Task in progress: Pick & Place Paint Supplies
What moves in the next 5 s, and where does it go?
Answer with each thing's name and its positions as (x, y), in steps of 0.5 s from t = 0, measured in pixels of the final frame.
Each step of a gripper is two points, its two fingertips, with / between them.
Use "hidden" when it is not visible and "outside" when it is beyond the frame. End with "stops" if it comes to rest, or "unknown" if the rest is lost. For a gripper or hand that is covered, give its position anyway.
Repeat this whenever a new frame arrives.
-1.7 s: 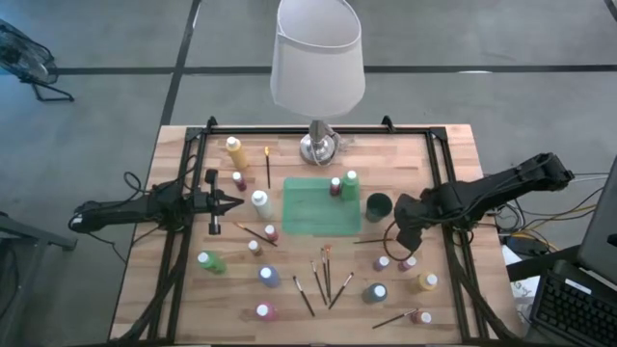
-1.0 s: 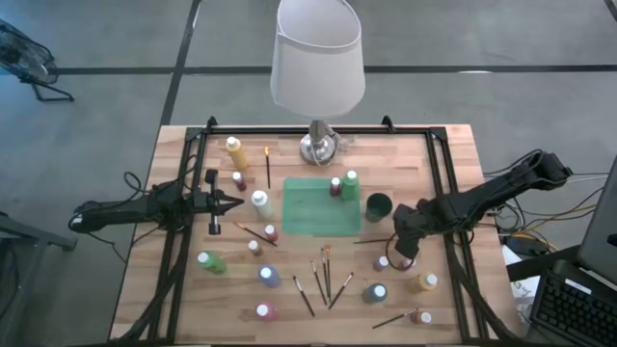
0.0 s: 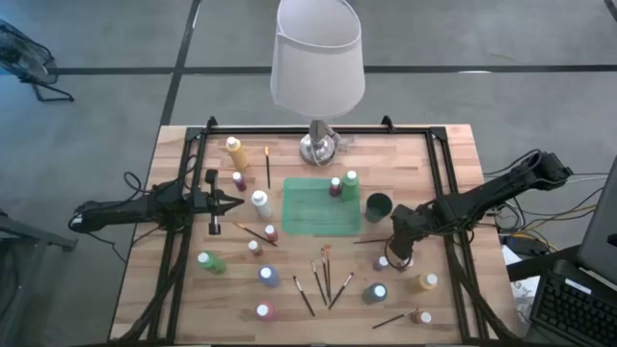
robot's right gripper: (395, 244)/(401, 235) (395, 246)/(400, 238) (404, 244)/(407, 240) (419, 255)/(420, 254) (431, 273)/(438, 268) (418, 270)/(430, 264) (410, 268)/(423, 263) (403, 269)/(417, 263) (402, 263)/(414, 259) (405, 267)/(414, 263) (408, 269)/(415, 267)

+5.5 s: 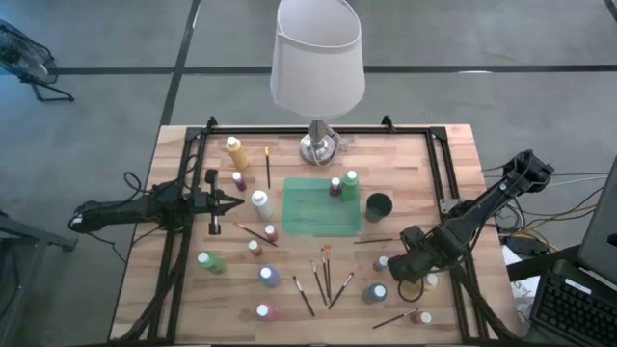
robot's right gripper: (408, 269)/(415, 267) (406, 257)/(412, 254) (379, 215)/(385, 210) (340, 183)/(343, 176) (325, 187)/(326, 180) (320, 188)/(321, 182) (320, 186)/(321, 180) (324, 189)/(325, 183) (326, 188)/(327, 182) (325, 188)/(326, 178) (322, 183)/(326, 171)

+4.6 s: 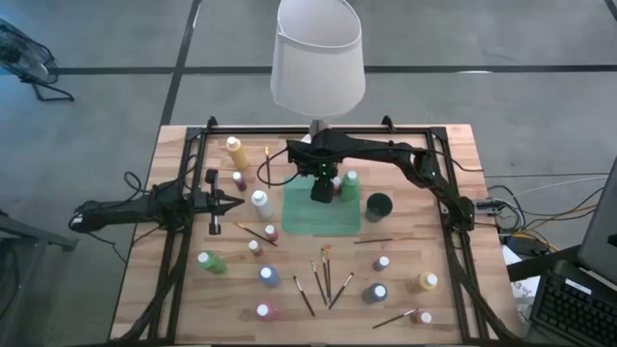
robot's left gripper: (245, 203)/(245, 204) (245, 203)/(245, 204) (245, 203)/(245, 204) (245, 203)/(245, 204) (245, 203)/(245, 204) (245, 202)/(245, 203) (209, 151)/(210, 152) (214, 162)/(215, 163) (216, 170)/(217, 171) (225, 173)/(229, 180) (231, 177)/(236, 183)
robot's right gripper: (324, 187)/(326, 176) (322, 183)/(326, 172) (334, 192)/(337, 183) (376, 192)/(378, 188) (401, 184)/(402, 183) (403, 184)/(404, 181) (391, 191)/(394, 186) (384, 188)/(386, 177) (436, 175)/(434, 161) (433, 195)/(430, 180) (424, 203)/(422, 187)

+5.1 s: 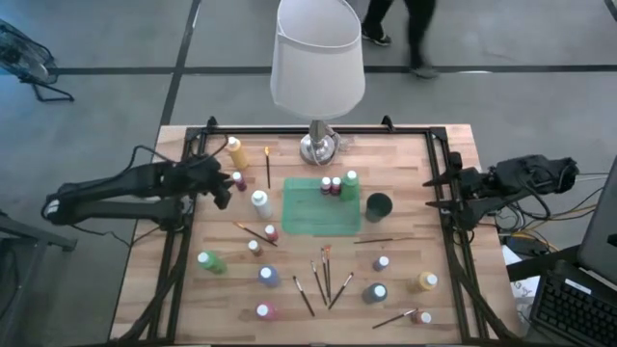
small magenta paint bottle: (239, 181) (239, 181) (239, 181) (239, 181) (239, 181) (239, 181) (241, 177) (246, 161) (256, 150) (282, 160) (291, 175)
robot's left gripper: (232, 178)/(237, 183) (234, 167)/(239, 172) (229, 174)/(237, 180) (232, 172)/(244, 180) (233, 172)/(244, 179) (233, 173)/(243, 179) (234, 175)/(241, 179) (230, 171)/(236, 175) (251, 138)/(255, 143) (276, 154)/(280, 161) (285, 169)/(288, 176)

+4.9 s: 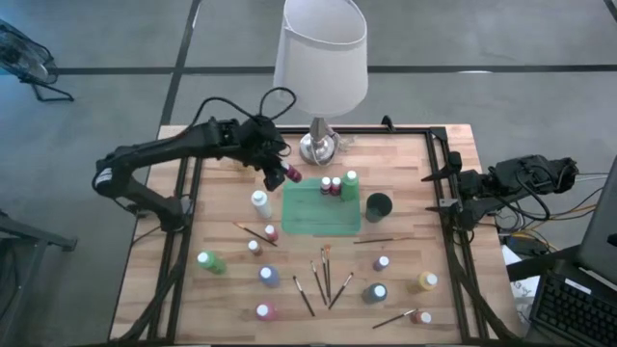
small magenta paint bottle: (290, 173) (294, 184) (297, 195) (305, 194) (313, 186) stops
robot's left gripper: (284, 164)/(287, 171) (288, 184)/(290, 191) (295, 190)/(296, 197) (300, 183)/(302, 190) (308, 178)/(310, 185) (312, 177)/(314, 184) (313, 178)/(315, 185) (316, 176)/(317, 184) (316, 170)/(318, 180) (305, 171)/(306, 182) (277, 178)/(278, 189)

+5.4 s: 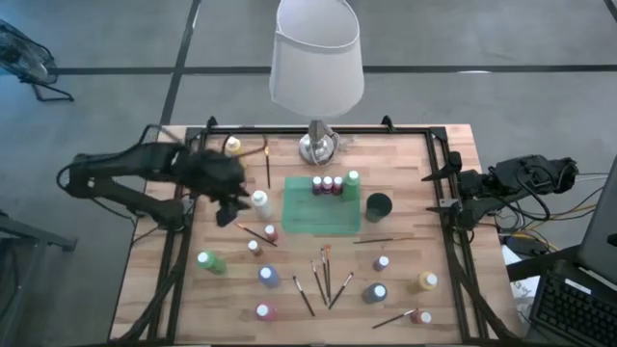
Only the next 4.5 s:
small brown paint bottle: (255, 248) (255, 248) (255, 248) (255, 248) (255, 248) (255, 248) (255, 248) (255, 245) (263, 231) (278, 209)
robot's left gripper: (248, 197)/(250, 208) (250, 223)/(246, 235) (254, 232)/(247, 246) (255, 235)/(248, 249) (256, 240)/(250, 253) (257, 242)/(251, 255) (258, 243)/(253, 254) (257, 243)/(254, 251) (246, 234)/(242, 242) (268, 207)/(265, 216)

